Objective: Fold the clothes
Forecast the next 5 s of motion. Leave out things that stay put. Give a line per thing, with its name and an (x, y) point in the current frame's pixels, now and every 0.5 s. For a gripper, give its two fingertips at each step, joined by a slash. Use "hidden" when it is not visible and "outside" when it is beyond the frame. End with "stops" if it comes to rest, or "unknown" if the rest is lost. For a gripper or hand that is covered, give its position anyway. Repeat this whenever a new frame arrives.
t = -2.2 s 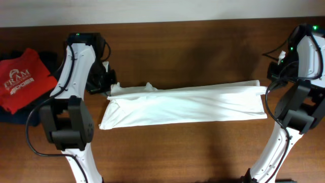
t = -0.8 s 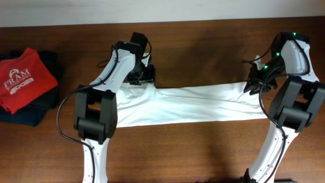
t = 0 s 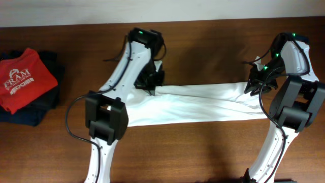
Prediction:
robot's left gripper: (154, 95)/(154, 95) (137, 118)/(137, 118) (110, 96)/(119, 95) (111, 117)/(111, 117) (109, 91)/(112, 90) (133, 104)/(138, 103) (91, 82)/(104, 77) stops
robot's right gripper: (245, 93)/(250, 95) (248, 109)/(253, 110) (249, 109)/(255, 111) (249, 109)/(255, 111) (248, 109)/(255, 111) (248, 109)/(255, 111) (262, 95)/(273, 99) (247, 103)/(253, 104) (267, 84)/(267, 84) (211, 89)/(211, 89) (200, 96)/(207, 95)

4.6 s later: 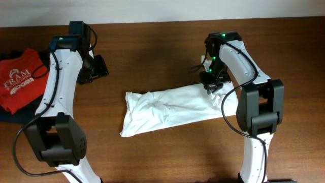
white shirt: (179, 107) (179, 107) (179, 107) (178, 107) (175, 108) (174, 108) (165, 105) (154, 101) (151, 100) (155, 101) (158, 101)
robot's left gripper: (91, 81)/(105, 76) (91, 81)/(105, 76) (92, 88)/(107, 82) (92, 87)/(107, 81) (92, 87)/(107, 81) (115, 114)/(130, 109) (90, 83)/(91, 83) (157, 95)/(168, 94) (127, 77)/(137, 74) (133, 83)/(144, 80) (133, 83)/(144, 80)
robot's right gripper: (209, 94)/(210, 94) (196, 96)/(204, 96) (197, 92)/(208, 90) (198, 104)/(198, 104) (190, 109)/(193, 108) (212, 89)/(221, 89) (245, 88)/(254, 89) (244, 88)/(255, 89) (171, 76)/(182, 72) (177, 84)/(177, 84) (185, 84)/(195, 81)

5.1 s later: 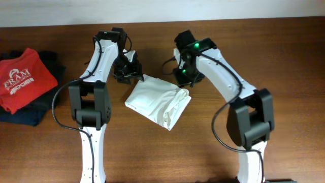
white shirt: (158, 101) (165, 103) (171, 104) (179, 103) (192, 94) (181, 90) (118, 70) (75, 73) (39, 80) (18, 84) (18, 84)
robot's left gripper: (133, 83)/(144, 80) (134, 84)/(146, 81) (147, 61)/(159, 62) (146, 95)/(150, 96) (169, 57)/(182, 63) (191, 81)/(192, 81) (116, 46)/(116, 46) (8, 47)/(9, 47) outside/(8, 66) (111, 53)/(136, 57) (72, 105)/(105, 102)
robot's right gripper: (179, 85)/(188, 82) (202, 100)/(214, 96) (196, 91)/(213, 92) (204, 90)/(220, 85) (229, 68)/(252, 63) (230, 72)/(253, 66) (253, 69)/(278, 68) (253, 70)/(278, 68) (248, 72)/(275, 71) (238, 86)/(262, 90) (235, 121)/(264, 118)

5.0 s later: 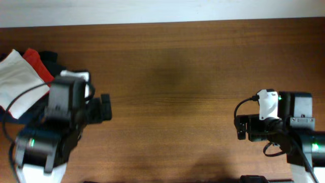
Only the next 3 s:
robot's left gripper: (76, 99)/(108, 97) (68, 121)/(101, 117) (68, 122)/(101, 117) (68, 122)/(101, 117) (85, 124)/(111, 120) (89, 116)/(117, 117) (89, 116)/(117, 117)
robot's right gripper: (235, 120)/(263, 118) (248, 128)/(283, 124) (233, 111)/(260, 109) stops

